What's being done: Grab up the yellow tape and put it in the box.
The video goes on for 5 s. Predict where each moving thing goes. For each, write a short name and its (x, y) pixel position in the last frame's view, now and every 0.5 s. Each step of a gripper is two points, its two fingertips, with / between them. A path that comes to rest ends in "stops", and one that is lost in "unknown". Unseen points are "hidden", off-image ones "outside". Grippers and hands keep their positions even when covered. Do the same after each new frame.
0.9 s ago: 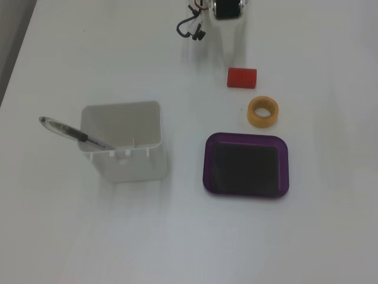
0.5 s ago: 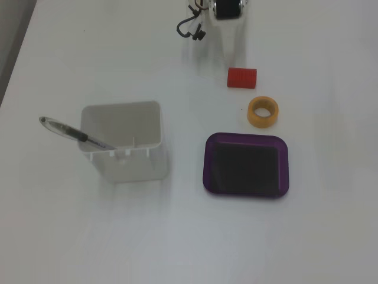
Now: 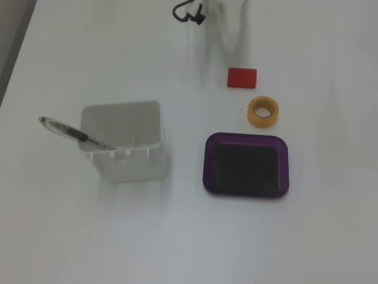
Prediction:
yellow tape roll: (263, 112) (263, 112) (263, 112) (264, 110) (266, 108) (246, 115) (240, 148) (237, 160) (237, 163) stops
gripper: (229, 43)/(230, 43) (243, 59)/(249, 64) (262, 89)/(270, 96) (263, 101)/(270, 108) (262, 103)/(262, 103) (260, 99)/(260, 99) (241, 143)/(241, 143) (237, 152)/(237, 152) (230, 149)/(232, 156) (228, 76)/(231, 81) (224, 25)/(226, 29)

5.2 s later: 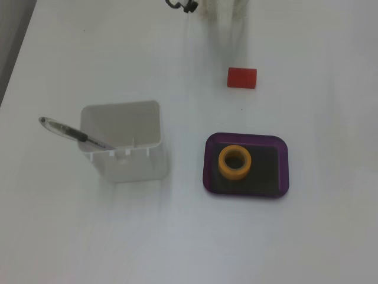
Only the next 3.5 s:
gripper: (223, 36)/(225, 40) (221, 61)/(222, 63) (222, 60)/(222, 60) stops

